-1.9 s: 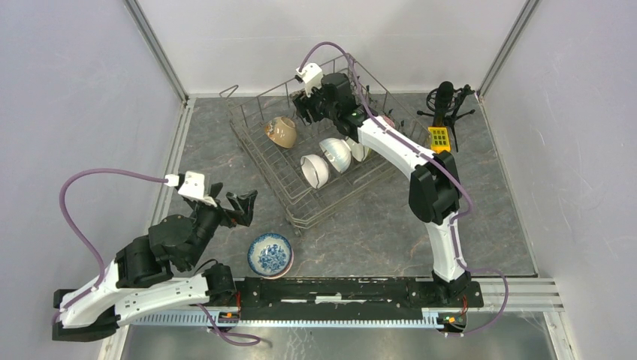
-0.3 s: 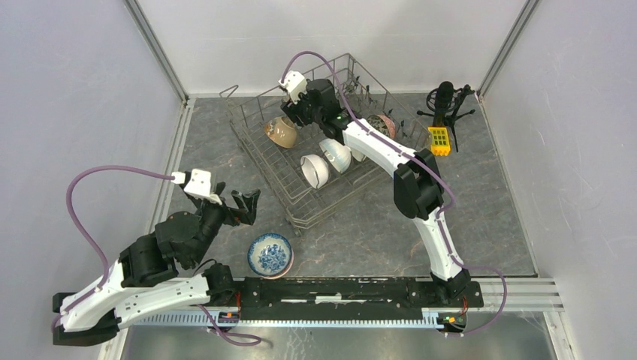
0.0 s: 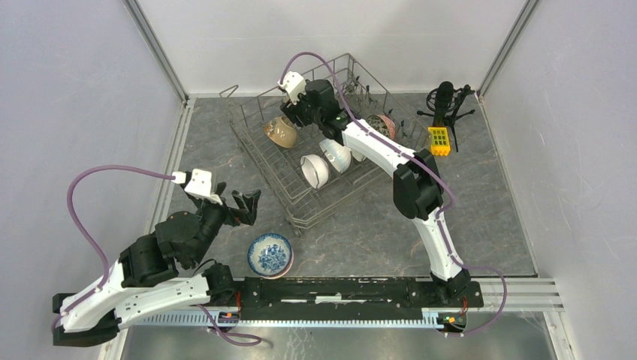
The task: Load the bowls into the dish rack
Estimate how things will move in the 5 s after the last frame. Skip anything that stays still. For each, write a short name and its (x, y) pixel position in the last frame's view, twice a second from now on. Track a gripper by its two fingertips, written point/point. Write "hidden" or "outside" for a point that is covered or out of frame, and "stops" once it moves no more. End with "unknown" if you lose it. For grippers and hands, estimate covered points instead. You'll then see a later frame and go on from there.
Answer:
robot's right gripper: (291, 116)/(305, 101) (290, 117)/(303, 102) (289, 117)/(302, 102) (288, 118)/(301, 103) (283, 127)/(299, 111) (282, 127)/(300, 111) (283, 126)/(304, 113) (291, 103)/(292, 103) (289, 109)/(289, 109) (299, 109)/(299, 109) (313, 128)/(313, 128)

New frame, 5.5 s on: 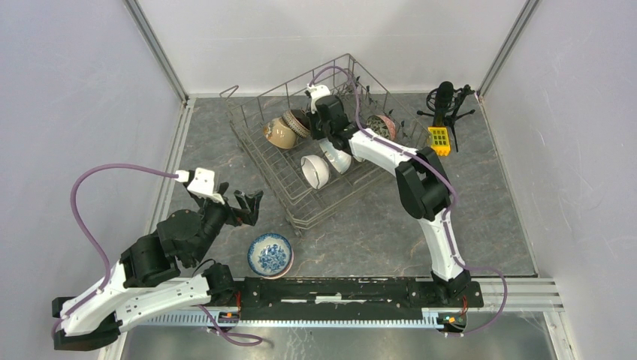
blue and white floral bowl: (270, 255) (270, 255) (270, 255) (270, 255) (270, 255) (270, 254) (274, 254) (291, 253) (316, 251) (336, 251) (336, 251)
red patterned bowl: (273, 258) (273, 258) (273, 258) (273, 258) (273, 258) (273, 258) (276, 258) (292, 257) (317, 255) (336, 255) (336, 255)
robot's left gripper: (229, 183)/(261, 190) (234, 183)/(266, 191) (243, 198)/(273, 204) (254, 232)/(282, 233) (246, 249)/(273, 242) (244, 250)/(271, 240) (250, 258)/(274, 250) (272, 257)/(287, 253) (296, 254)/(308, 252) (317, 252)/(332, 251) (304, 256)/(324, 255)
robot's right gripper: (313, 126)/(313, 126) (318, 111)/(319, 110) (331, 147)/(336, 144) (327, 188)/(332, 181) (316, 233)/(320, 225) (310, 247)/(315, 237) (311, 245)/(316, 236) (318, 243)/(323, 234) (336, 239)/(344, 230) (349, 244)/(357, 235) (350, 245)/(359, 237)

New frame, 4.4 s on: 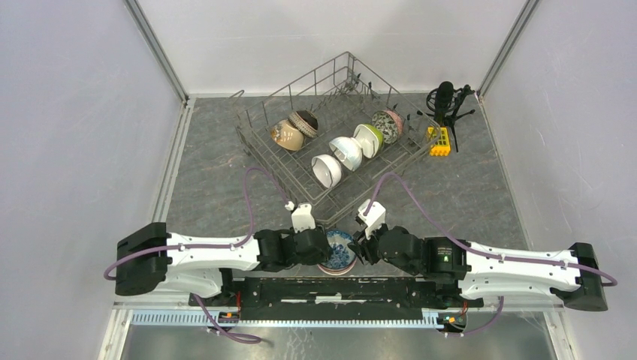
robot's left gripper: (317, 252)/(331, 251) (304, 256)/(325, 255) (307, 259)/(321, 259) (317, 256)/(318, 256) (315, 254)/(315, 254) (312, 247)/(312, 247) (310, 247)/(310, 247) (311, 245)/(311, 245) (313, 245)/(313, 245) (313, 245)/(319, 246) (312, 245)/(324, 247)
robot's right gripper: (348, 244)/(357, 235) (350, 245)/(359, 237) (350, 246)/(359, 238) (351, 247)/(361, 238) (351, 243)/(364, 232) (341, 252)/(357, 235) (335, 255)/(348, 240) (330, 252)/(340, 240) (331, 248)/(338, 240) stops

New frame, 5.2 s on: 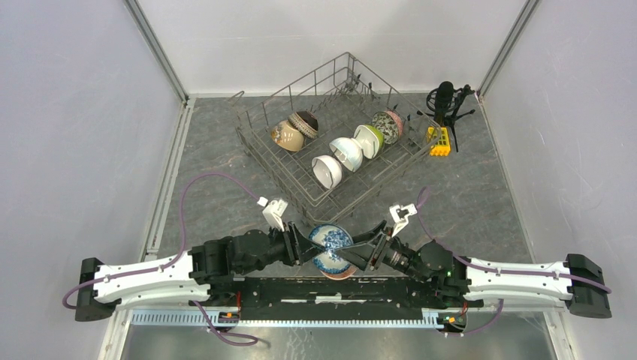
blue and white floral bowl: (330, 249) (329, 252) (330, 254) (330, 255) (332, 255) (333, 252) (340, 234) (342, 196) (331, 153) (330, 124) (329, 94)
robot's left gripper: (316, 246)/(324, 247) (321, 249)/(321, 249) (320, 250)/(320, 250) (322, 251)/(322, 251) (320, 250)/(325, 251) (314, 246)/(329, 252) (298, 232)/(318, 239) (278, 215)/(299, 224) (270, 210)/(294, 224) (262, 205)/(288, 220) (260, 202)/(288, 217)
robot's right gripper: (335, 251)/(339, 242) (332, 256)/(338, 246) (331, 259)/(337, 248) (330, 265)/(335, 251) (331, 263)/(336, 249) (333, 258)/(339, 244) (337, 242)/(348, 229) (339, 207)/(355, 194) (323, 155)/(342, 145) (326, 118)/(345, 111) (325, 92)/(343, 85)

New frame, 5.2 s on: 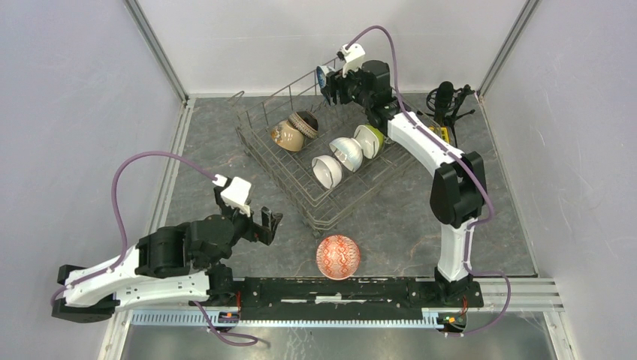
blue and white floral bowl: (328, 83) (325, 89) (326, 92) (325, 97) (324, 101) (324, 101) (325, 101) (327, 99) stops
robot's left gripper: (252, 199)/(281, 213) (241, 195)/(272, 206) stops
robot's right gripper: (324, 88)/(341, 79) (321, 94)/(336, 82) (325, 97)/(339, 84) (322, 103)/(334, 89) (320, 106)/(332, 91) (320, 105)/(333, 90) (322, 101)/(336, 88) (324, 99)/(338, 86) stops

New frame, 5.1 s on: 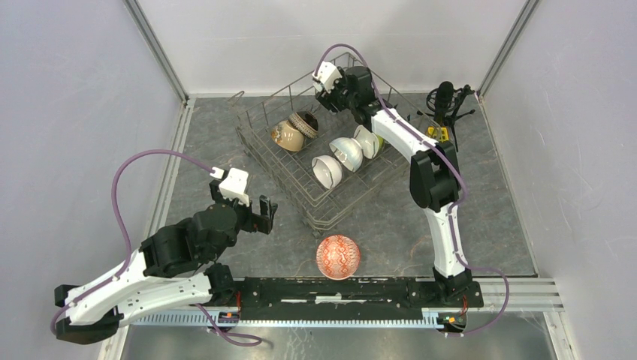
blue and white floral bowl: (326, 95) (327, 99) (327, 103) (329, 106) stops
robot's left gripper: (245, 194)/(276, 204) (245, 194)/(275, 203) (245, 194)/(275, 204) (245, 194)/(276, 204) (245, 194)/(275, 203) (249, 196)/(278, 206) (262, 205)/(290, 218) (282, 229)/(306, 239) (299, 243)/(318, 249) (315, 248)/(324, 251) (319, 249)/(323, 250)
robot's right gripper: (327, 100)/(338, 84) (327, 107)/(338, 92) (324, 108)/(340, 89) (321, 104)/(338, 86) (323, 87)/(333, 78) (333, 103)/(343, 94) (349, 149)/(359, 140) (366, 197)/(374, 189) (361, 233)/(368, 226) (360, 238)/(366, 231) (361, 239)/(368, 232)

